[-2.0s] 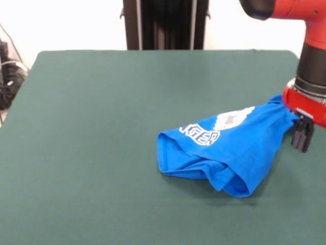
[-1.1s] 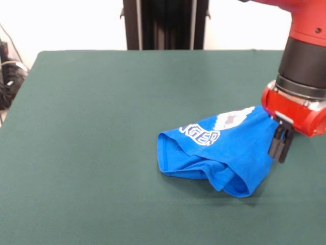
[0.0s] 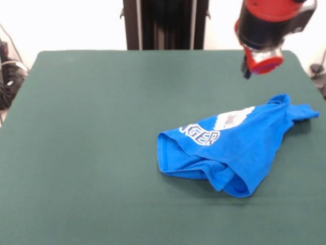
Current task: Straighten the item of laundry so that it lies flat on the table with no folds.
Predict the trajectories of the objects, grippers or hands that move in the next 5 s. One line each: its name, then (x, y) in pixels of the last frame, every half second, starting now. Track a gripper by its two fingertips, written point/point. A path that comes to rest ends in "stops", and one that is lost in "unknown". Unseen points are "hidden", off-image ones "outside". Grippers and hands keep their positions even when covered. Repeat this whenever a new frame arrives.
blue printed T-shirt: (235, 145) (235, 145) (234, 146) (231, 169) (231, 189) (231, 194) (237, 202) (261, 211) (288, 210) (291, 200) (292, 200)
gripper: (247, 73)/(247, 73) (239, 103)/(239, 103) (238, 129)/(238, 129) (235, 139)/(235, 139) (228, 172)/(228, 172) (217, 180)/(217, 180) (233, 193)/(233, 193) (264, 210)/(264, 210) (319, 210)/(319, 210) (300, 171)/(300, 171) (263, 158)/(263, 158)

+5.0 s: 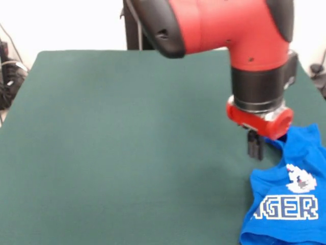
gripper: (263, 158)/(263, 158) (247, 170)/(247, 170) (254, 176)/(251, 174) (265, 178)/(247, 168) (273, 179)/(257, 169) (298, 176)/(281, 166) (302, 176)/(286, 165) (303, 178)/(287, 167) (303, 178)/(287, 167) (305, 180)/(287, 171) (297, 200)/(278, 193)

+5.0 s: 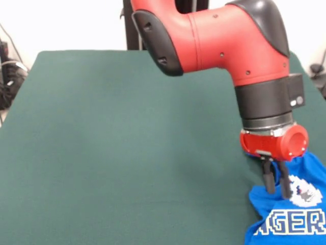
gripper: (297, 200)/(278, 193) (261, 201)/(261, 201) (255, 200)/(255, 200) (250, 174)/(246, 171) (255, 176)/(240, 166) (259, 179)/(244, 169) (281, 177)/(263, 167) (281, 188)/(265, 178) (284, 191)/(266, 182) (288, 198)/(270, 189) (284, 214)/(265, 206)

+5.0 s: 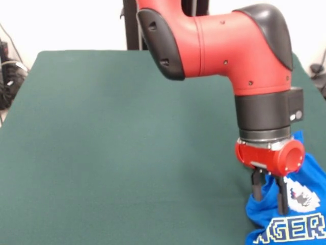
blue printed T-shirt: (290, 207) (290, 210) (290, 208) (286, 205) (279, 205) (276, 204) (274, 204) stops
gripper: (283, 216)/(264, 208) (269, 222)/(269, 222) (271, 221)/(271, 221) (265, 204)/(263, 203) (256, 210)/(239, 199) (262, 210)/(244, 200) (270, 217)/(253, 207) (278, 219)/(261, 208) (291, 209)/(270, 200) (280, 197)/(258, 188) (258, 196)/(237, 187)

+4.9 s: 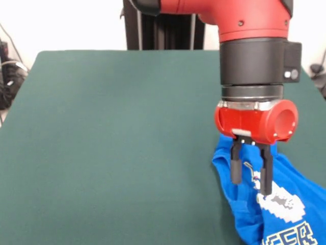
gripper: (262, 194)/(240, 185) (253, 201)/(234, 191) (238, 200)/(222, 189) (212, 168)/(202, 154) (212, 160)/(203, 147) (240, 161)/(227, 148) (262, 177)/(246, 163) (241, 193)/(227, 178) (227, 189)/(216, 173) (226, 190)/(216, 174) (227, 188)/(218, 172)

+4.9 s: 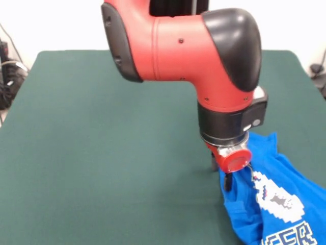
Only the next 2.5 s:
blue printed T-shirt: (272, 202) (270, 201) (270, 201) (269, 201) (269, 200) (264, 198)
gripper: (226, 189)/(217, 174) (227, 178)/(219, 162) (246, 172)/(235, 156) (244, 182)/(233, 167) (238, 176)/(238, 176) (233, 173)/(233, 173)

